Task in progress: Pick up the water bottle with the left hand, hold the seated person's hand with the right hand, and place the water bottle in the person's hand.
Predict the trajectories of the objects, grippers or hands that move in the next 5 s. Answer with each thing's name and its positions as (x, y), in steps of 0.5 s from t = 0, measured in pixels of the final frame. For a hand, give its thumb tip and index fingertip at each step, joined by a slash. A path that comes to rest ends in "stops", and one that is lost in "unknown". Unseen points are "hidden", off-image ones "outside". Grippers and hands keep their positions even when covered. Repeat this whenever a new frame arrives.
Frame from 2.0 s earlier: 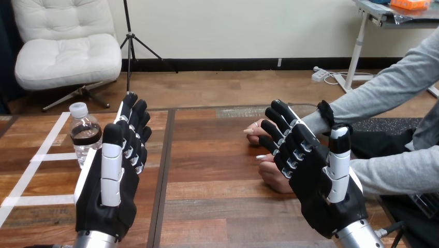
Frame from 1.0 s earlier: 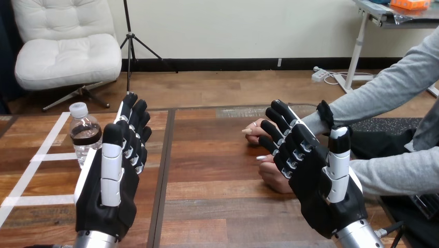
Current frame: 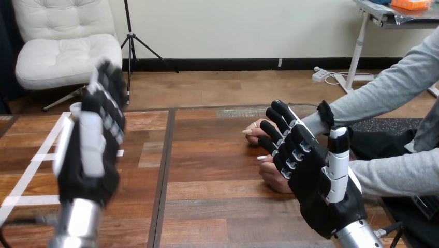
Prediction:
left robot hand: (91, 96)/(106, 63) (71, 68)/(87, 34) (51, 41)/(67, 6) (27, 16)/(44, 0) (9, 1)/(24, 0) (5, 6)/(13, 6) (4, 21)/(4, 20) (5, 36)/(0, 38) (9, 45)/(0, 49) (12, 50)/(0, 55) (18, 53)/(0, 61)

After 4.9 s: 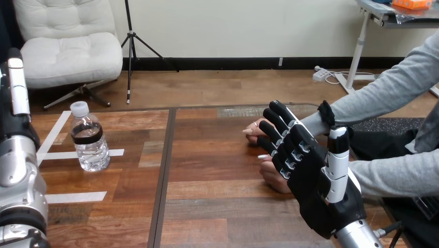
left robot hand: (14, 51)/(0, 58) (32, 60)/(0, 72) (54, 75)/(0, 77) (69, 89)/(3, 77) (81, 98)/(8, 77) (84, 100)/(12, 78) (87, 102)/(16, 79) (92, 107)/(23, 85) (97, 112)/(30, 94) (103, 118)/(38, 103) (107, 122)/(43, 109)

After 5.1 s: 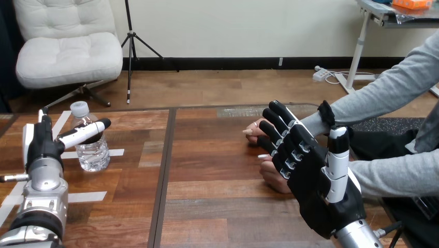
left robot hand: (108, 123)/(44, 110) (110, 127)/(46, 115) (110, 129)/(47, 119) (112, 133)/(50, 123) (115, 137)/(54, 126) (117, 137)/(58, 126) (119, 135)/(60, 123) (122, 129)/(63, 117) (125, 126)/(66, 115) (127, 124)/(68, 115) (121, 126)/(65, 116)

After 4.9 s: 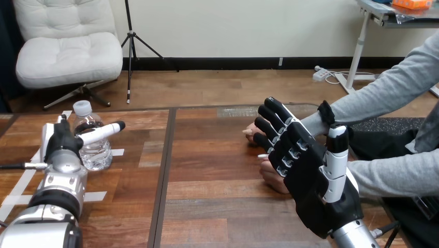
left robot hand: (123, 125)/(64, 116) (115, 131)/(69, 118) (105, 132)/(72, 121) (107, 129)/(75, 120) (108, 127)/(78, 120) (109, 126)/(79, 119) (108, 126)/(79, 119) (109, 127)/(80, 119) (112, 127)/(80, 118) (114, 129)/(80, 118) (120, 131)/(83, 119)

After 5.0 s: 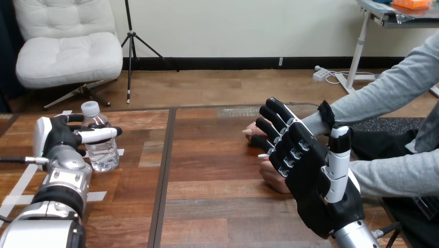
clear water bottle with black band: (99, 138) (99, 138) (99, 138) (99, 138) (99, 138) (99, 138) (109, 139) (117, 140) (120, 140) stops
left robot hand: (120, 131)/(83, 119) (126, 127)/(82, 119) (125, 124)/(82, 119) (126, 121)/(71, 115) (119, 122)/(70, 113) (115, 121)/(82, 111) (121, 118)/(93, 110) (126, 116)/(101, 109) (129, 116)/(105, 110) stops

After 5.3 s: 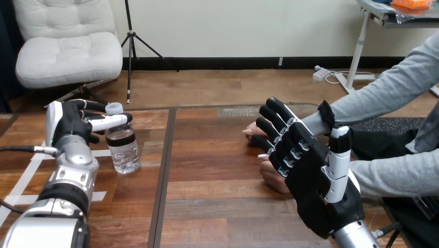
clear water bottle with black band: (122, 140) (115, 140) (103, 141) (96, 141) (95, 137) (92, 129) (90, 121) (90, 114) (90, 109) stops
left robot hand: (130, 117)/(107, 110) (124, 118)/(100, 110) (113, 120)/(88, 111) (107, 120)/(82, 109) (106, 116)/(81, 105) (103, 109)/(78, 98) (101, 101)/(76, 90) (100, 94)/(75, 82) (100, 87)/(76, 76) (102, 85)/(77, 72) (104, 85)/(78, 72)
right robot hand: (342, 129)/(270, 101) (342, 129)/(270, 101) (342, 129)/(271, 100) (342, 129)/(271, 100) (342, 129)/(272, 99) (342, 129)/(272, 99) (342, 129)/(272, 99) (342, 129)/(272, 99) (338, 130)/(270, 102) (327, 132)/(268, 103) (320, 134)/(270, 101)

